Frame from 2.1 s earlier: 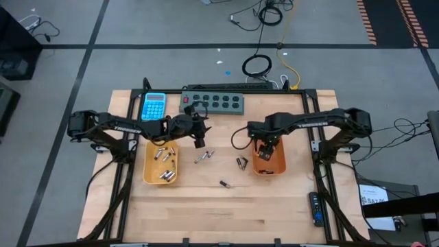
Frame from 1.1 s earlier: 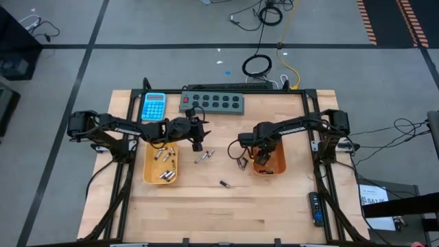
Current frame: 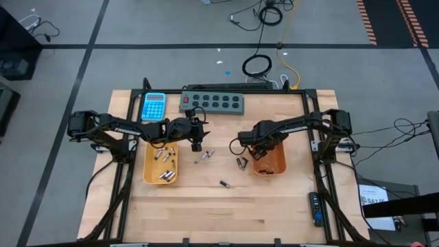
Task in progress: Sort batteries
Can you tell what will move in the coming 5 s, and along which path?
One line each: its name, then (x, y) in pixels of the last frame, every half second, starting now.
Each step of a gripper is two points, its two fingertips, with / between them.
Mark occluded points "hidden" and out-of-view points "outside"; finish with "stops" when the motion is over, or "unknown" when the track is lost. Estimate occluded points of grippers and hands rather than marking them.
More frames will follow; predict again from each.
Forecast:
robot's left gripper: (209, 124)/(210, 131) (212, 128)/(213, 136) (214, 131)/(215, 139) (216, 138)/(216, 146) (217, 138)/(216, 146) (216, 138)/(216, 146) (216, 138)/(216, 146) (217, 137)/(217, 145) (223, 134)/(223, 142) (224, 133)/(224, 141) (224, 138)/(224, 139)
robot's right gripper: (266, 151)/(273, 145) (263, 151)/(272, 146) (261, 149)/(270, 146) (257, 150)/(266, 149) (261, 146)/(268, 142) (260, 148)/(265, 144) (261, 148)/(261, 148) (259, 143)/(260, 142) (236, 139)/(236, 138) (226, 142)/(226, 141) (223, 142)/(224, 139)

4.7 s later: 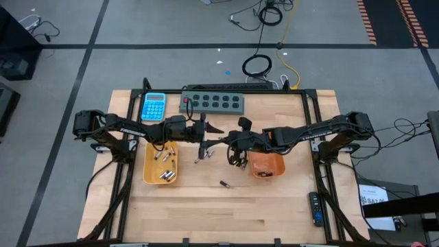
silver battery: (222, 139) (218, 139) (197, 142) hidden (170, 169) stops
robot's left gripper: (224, 133)/(224, 141) (224, 137)/(223, 138) (187, 146)/(187, 147) (166, 151)/(168, 156) (194, 139)/(196, 146) (197, 151)/(198, 158) (197, 153)/(198, 159) (199, 153)/(201, 159) (204, 152)/(206, 158) (197, 149)/(197, 149) (162, 156)/(162, 158)
robot's right gripper: (224, 141)/(224, 140) (224, 145)/(226, 138) (236, 141)/(239, 133) (235, 137)/(237, 129) (232, 135)/(235, 127) stops

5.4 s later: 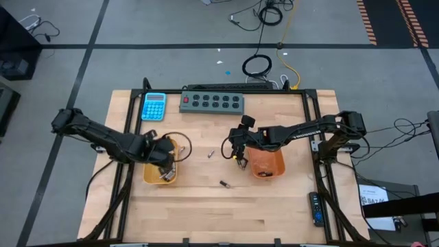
silver battery: (182, 150) hidden hidden hidden hidden hidden hidden hidden (158, 161) stops
robot's left gripper: (165, 149)/(168, 155) (190, 136)/(192, 143) (185, 146)/(187, 152) (182, 146)/(184, 152) (183, 148)/(184, 151) (182, 149)/(183, 153) (191, 146)/(191, 146) (168, 156)/(168, 159) (194, 145)/(196, 154) (209, 147)/(210, 154) (209, 151)/(209, 156)

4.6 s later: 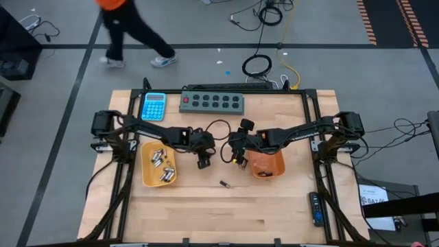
silver battery: (211, 154) hidden hidden hidden hidden (159, 152) stops
robot's left gripper: (209, 147)/(211, 155) (207, 154)/(207, 155) (187, 154)/(187, 154) (166, 154)/(169, 160) (199, 146)/(202, 154) (206, 162)/(208, 169) (208, 165)/(210, 172) stops
robot's right gripper: (229, 143)/(231, 135) (229, 143)/(232, 135) (231, 144)/(233, 136) (229, 145)/(232, 137) (225, 174)/(225, 165) (220, 189)/(221, 180) (224, 185)/(226, 178) (226, 182)/(226, 181) (250, 150)/(250, 149) (245, 158)/(249, 149) (236, 166)/(239, 159)

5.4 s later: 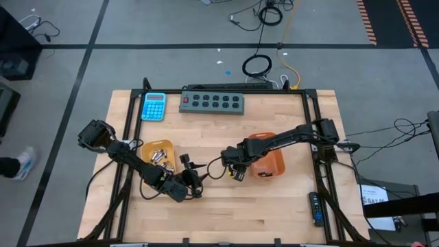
robot's right gripper: (238, 165)/(240, 160) (238, 167)/(239, 163) (241, 146)/(241, 145) (266, 151)/(268, 143) (239, 164)/(241, 155) (243, 159)/(244, 153) (241, 157)/(241, 157) (258, 144)/(258, 143) (254, 158)/(256, 150) (243, 177)/(242, 171) (247, 170)/(244, 165)

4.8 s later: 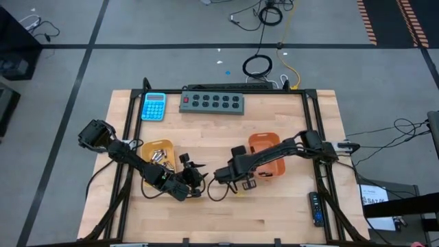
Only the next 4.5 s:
robot's left gripper: (206, 166)/(208, 173) (206, 166)/(208, 173) (205, 167)/(207, 174) (187, 166)/(190, 174) (176, 167)/(178, 175) (172, 150)/(173, 151) (177, 136)/(177, 136) (170, 134)/(170, 134) (169, 134)/(169, 134) (167, 128)/(167, 128)
robot's right gripper: (246, 170)/(244, 164) (246, 170)/(244, 168) (241, 152)/(241, 152) (263, 153)/(264, 150) (257, 150)/(259, 143) (262, 130)/(263, 127) (273, 112)/(273, 112) (280, 111)/(280, 111) stops

